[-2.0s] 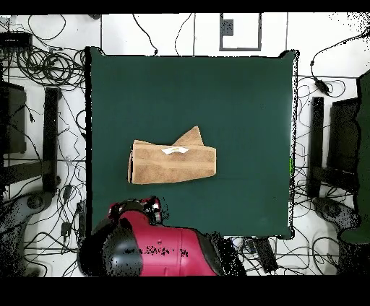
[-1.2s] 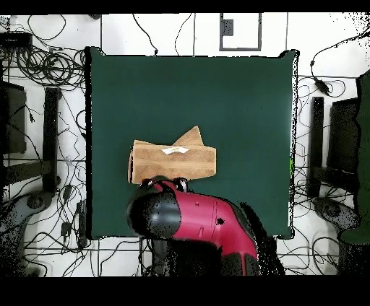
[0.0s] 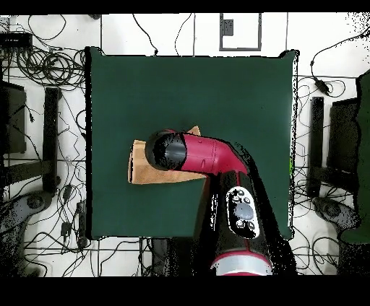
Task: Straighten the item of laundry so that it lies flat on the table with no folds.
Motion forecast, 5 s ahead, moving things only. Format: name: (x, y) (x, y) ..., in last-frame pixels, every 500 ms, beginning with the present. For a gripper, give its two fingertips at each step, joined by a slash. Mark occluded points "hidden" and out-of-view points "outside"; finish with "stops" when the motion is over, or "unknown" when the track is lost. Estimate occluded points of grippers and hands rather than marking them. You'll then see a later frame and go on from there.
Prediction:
gripper: (171, 138)/(184, 138) (162, 132)/(174, 132) (141, 128)/(153, 128) (136, 127)/(148, 128) (147, 127)/(159, 128) (155, 129)/(166, 130) (154, 132)/(166, 133) (155, 135)/(167, 136) (157, 135)/(168, 134) (152, 139)/(163, 136) (144, 141)/(154, 137)

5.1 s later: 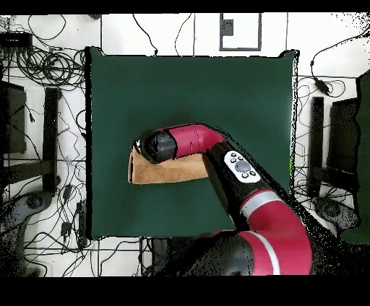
gripper: (143, 142)/(153, 137) (136, 147)/(145, 141) (131, 152)/(139, 146) (133, 151)/(141, 145) (140, 150)/(148, 144) (143, 152)/(151, 146) (145, 154)/(153, 148) (152, 152)/(160, 145) (154, 151)/(163, 144) (157, 152)/(165, 145) (156, 156)/(163, 148)

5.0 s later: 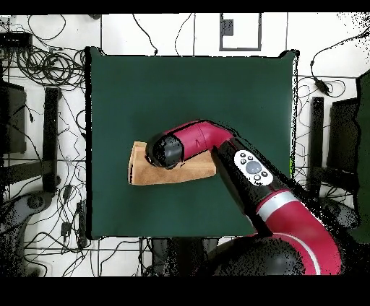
tan towel: (172, 161) (172, 162) (171, 164) (171, 165) (171, 167) (171, 169) (171, 172) stops
gripper: (156, 156)/(163, 148) (152, 160)/(159, 152) (151, 163)/(158, 156) (152, 166)/(160, 159) (153, 169)/(161, 162) (156, 176)/(164, 169) (158, 187)/(168, 181) (163, 197)/(174, 191) (167, 200)/(179, 195) (169, 200)/(181, 196) (164, 194)/(175, 190)

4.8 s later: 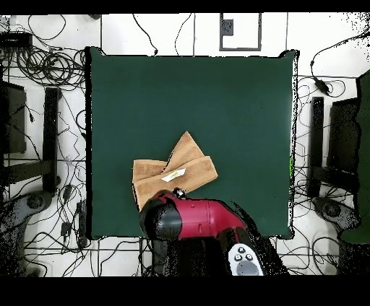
gripper: (166, 197)/(177, 193) (162, 193)/(172, 189) (159, 195)/(170, 192) (159, 202)/(170, 199) (159, 208)/(169, 205) (158, 210)/(169, 206) (159, 205)/(170, 202) (144, 202)/(155, 200) (135, 193)/(146, 193) (144, 176)/(155, 178) (148, 173)/(159, 176)

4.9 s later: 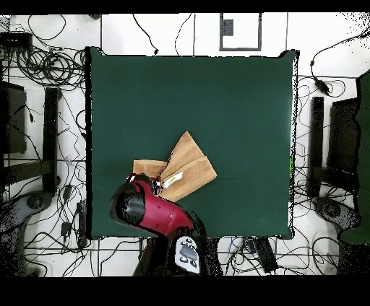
gripper: (147, 174)/(158, 177) (145, 172)/(157, 175) (142, 173)/(153, 175) (138, 176)/(149, 177) (140, 184)/(151, 185) (141, 185)/(152, 185) (146, 186)/(156, 186) (147, 188)/(157, 187) (148, 188)/(158, 188) (147, 189)/(158, 188) (147, 191)/(159, 191)

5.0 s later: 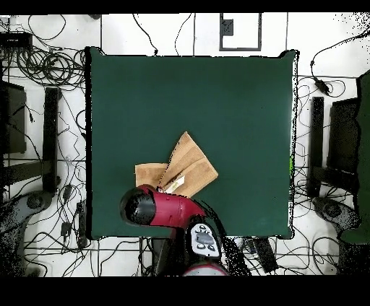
gripper: (147, 192)/(159, 192) (145, 196)/(157, 196) (145, 197)/(157, 197) (146, 201)/(157, 200) (143, 207)/(154, 205) (140, 209)/(151, 207) (138, 211)/(149, 209) (132, 217)/(143, 214) (130, 221)/(140, 217) (129, 223)/(139, 219) (130, 219)/(140, 215)

